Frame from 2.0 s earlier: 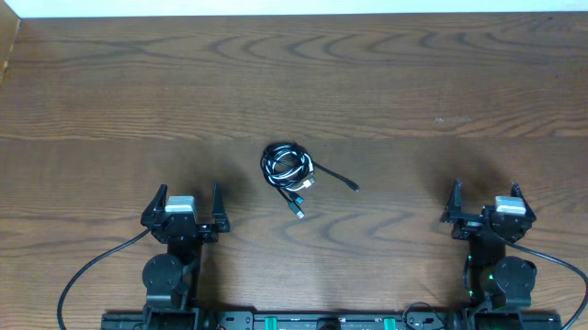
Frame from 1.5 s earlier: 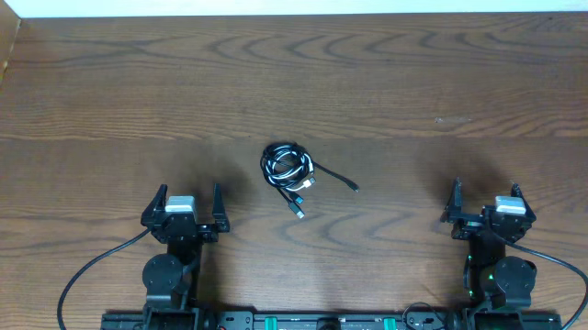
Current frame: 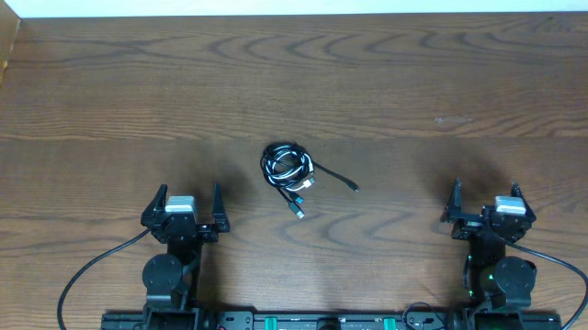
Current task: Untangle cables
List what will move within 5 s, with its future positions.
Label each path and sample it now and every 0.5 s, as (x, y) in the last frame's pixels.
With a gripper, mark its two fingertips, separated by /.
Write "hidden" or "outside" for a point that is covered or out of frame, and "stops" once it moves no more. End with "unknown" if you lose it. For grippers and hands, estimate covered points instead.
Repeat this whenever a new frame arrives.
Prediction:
robot's left gripper: (168, 187)/(218, 189) (168, 184)/(218, 186) (166, 181)/(217, 183) (166, 181)/(217, 183) (166, 181)/(217, 183) (166, 181)/(217, 183) (166, 181)/(217, 183) (166, 182)/(217, 184) (162, 178)/(212, 178) (144, 171)/(201, 178) (180, 130)/(231, 138)

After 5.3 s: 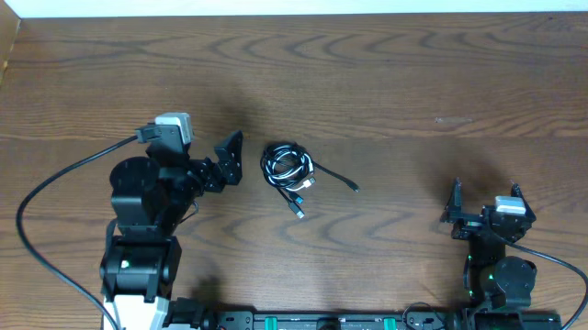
robot's left gripper: (197, 133)/(243, 138) (205, 146)/(248, 147) (219, 162)/(237, 161) (231, 177)/(233, 177) (227, 185)/(256, 178) (226, 178)/(257, 168) (224, 158)/(257, 144) (246, 170)/(271, 159) (253, 172)/(263, 169) (253, 177)/(261, 176) (257, 172)/(259, 172)

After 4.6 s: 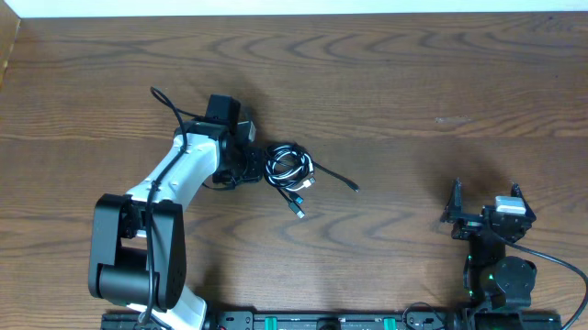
robot's left gripper: (253, 177)/(261, 176) (258, 170)/(259, 170) (240, 160)/(264, 158) (235, 161)/(263, 152) (229, 183)/(267, 169) stops

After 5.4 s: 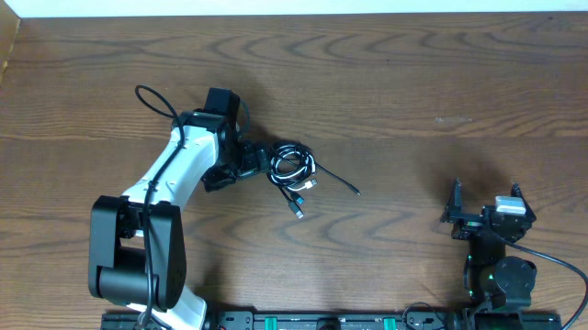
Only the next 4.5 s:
robot's left gripper: (228, 183)/(266, 169) (220, 173)/(259, 162) (241, 147)/(243, 147) (223, 153)/(262, 141) stops

